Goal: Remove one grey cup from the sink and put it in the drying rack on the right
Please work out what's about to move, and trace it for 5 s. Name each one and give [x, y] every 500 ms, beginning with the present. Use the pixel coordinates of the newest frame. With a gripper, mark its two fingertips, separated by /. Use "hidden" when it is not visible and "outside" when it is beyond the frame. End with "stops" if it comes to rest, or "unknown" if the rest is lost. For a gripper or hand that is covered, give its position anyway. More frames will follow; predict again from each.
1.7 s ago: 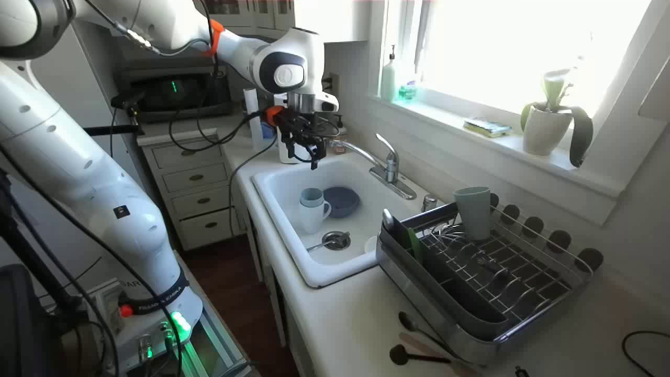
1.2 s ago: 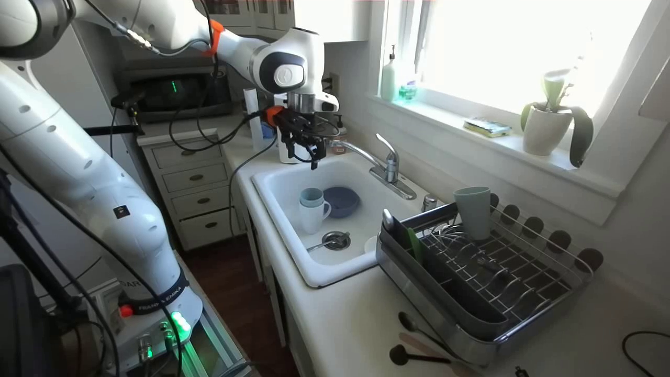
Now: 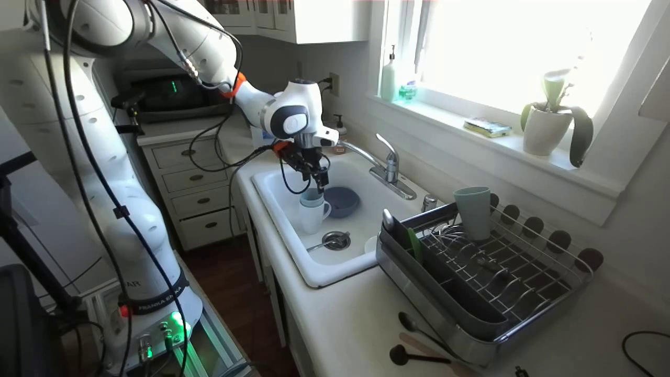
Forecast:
light grey-blue plastic cup: [312, 207] [312, 207] [312, 207] [312, 207] [312, 207] [312, 207] [312, 207] [312, 203] [312, 198] [310, 195] [306, 182]
gripper: [321, 192]/[307, 180] [324, 199]/[313, 189] [322, 202]/[314, 193] [321, 202]/[315, 195] [319, 202]/[314, 195] [318, 203]/[314, 198] [316, 201]/[316, 201] [317, 195]/[317, 195] [317, 190]/[316, 189] [316, 188]/[315, 188] [312, 179]/[312, 179]

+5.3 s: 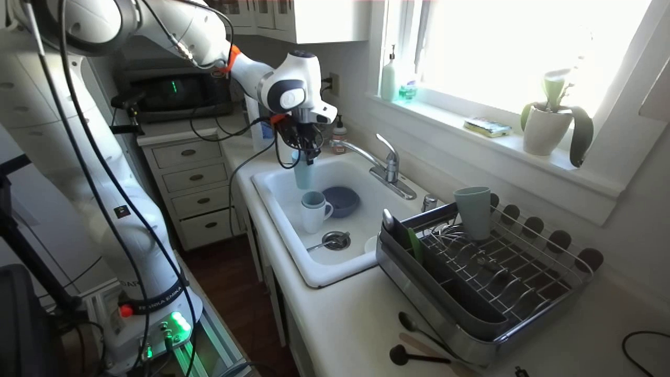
light grey-blue plastic cup: [304, 171] [331, 161] [358, 151] [402, 151] [420, 170] [434, 188] [448, 205] [451, 220] [459, 222] [463, 226] [447, 233]
gripper: [310, 164]/[310, 163] [323, 144]/[323, 143] [357, 136]/[356, 136] [399, 131]/[398, 132] [415, 147]/[415, 148] [427, 165]/[427, 165] [441, 183]/[441, 183] [443, 199]/[443, 199] [450, 201]/[450, 201] [454, 205]/[454, 205] [450, 206]/[447, 206]

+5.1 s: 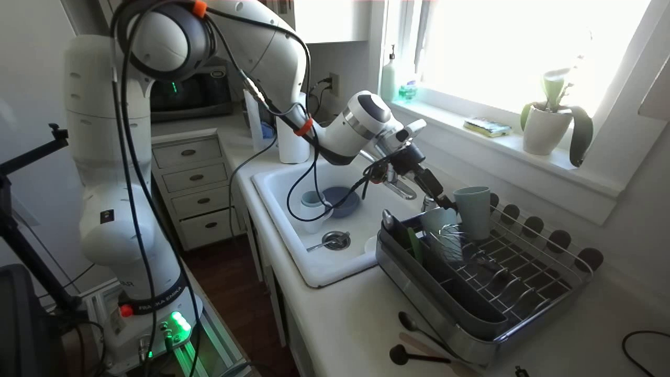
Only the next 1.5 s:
light grey-blue plastic cup: [444, 235] [423, 240] stops
gripper: [449, 206]/[446, 206] [441, 194]/[435, 194] [401, 183]/[393, 179] [359, 164]/[349, 156]

